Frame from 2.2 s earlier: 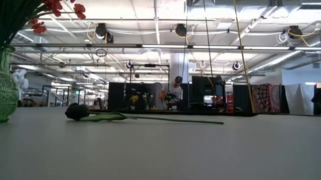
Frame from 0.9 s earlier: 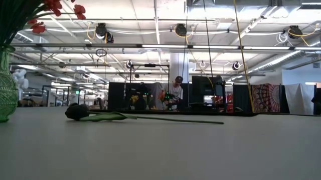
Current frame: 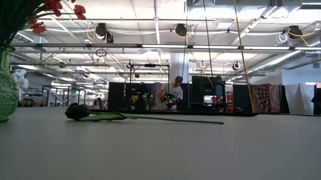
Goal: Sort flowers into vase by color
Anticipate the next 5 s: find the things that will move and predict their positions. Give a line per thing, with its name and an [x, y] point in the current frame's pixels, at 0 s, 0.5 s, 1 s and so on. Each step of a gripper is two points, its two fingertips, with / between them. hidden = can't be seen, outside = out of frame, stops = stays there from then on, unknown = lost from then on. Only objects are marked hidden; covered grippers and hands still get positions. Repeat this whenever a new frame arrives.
thin flower stem: hidden hidden hidden [96, 10] [105, 22] [113, 31] [120, 38] [118, 38] [116, 37] [116, 38] [111, 15]
robot's left gripper: outside outside outside outside outside outside [137, 4]/outside outside outside outside outside

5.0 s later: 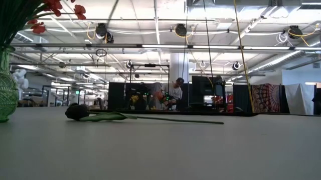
thin flower stem: [111, 15] [98, 17] hidden hidden hidden hidden hidden hidden hidden hidden hidden

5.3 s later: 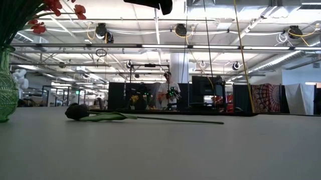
robot's right gripper: outside outside outside outside outside outside/[125, 3] outside/[125, 3] outside/[125, 5] [130, 20]/[134, 26] [132, 22]/[135, 28] [127, 55]/[131, 56]

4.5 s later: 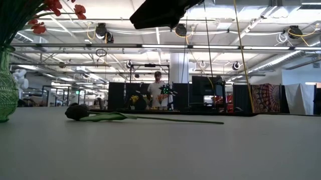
dark tulip with green stem: [144, 117] [144, 117] [144, 117] [144, 117] [144, 117] [144, 117] [143, 117] [143, 117] [144, 95] [147, 49] [159, 12]
robot's right gripper: [132, 22]/[135, 28] [127, 55]/[131, 56] [127, 85]/[132, 84] [128, 93]/[132, 92] [130, 107]/[134, 105] [132, 117]/[137, 114] [132, 119]/[135, 118] [135, 119]/[135, 119] [134, 107]/[134, 107] [147, 52]/[147, 52] outside

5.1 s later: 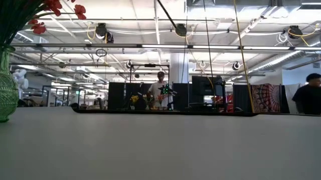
dark tulip with green stem: [165, 10] [147, 9] [147, 5] [148, 4] [145, 6] hidden hidden hidden hidden hidden hidden

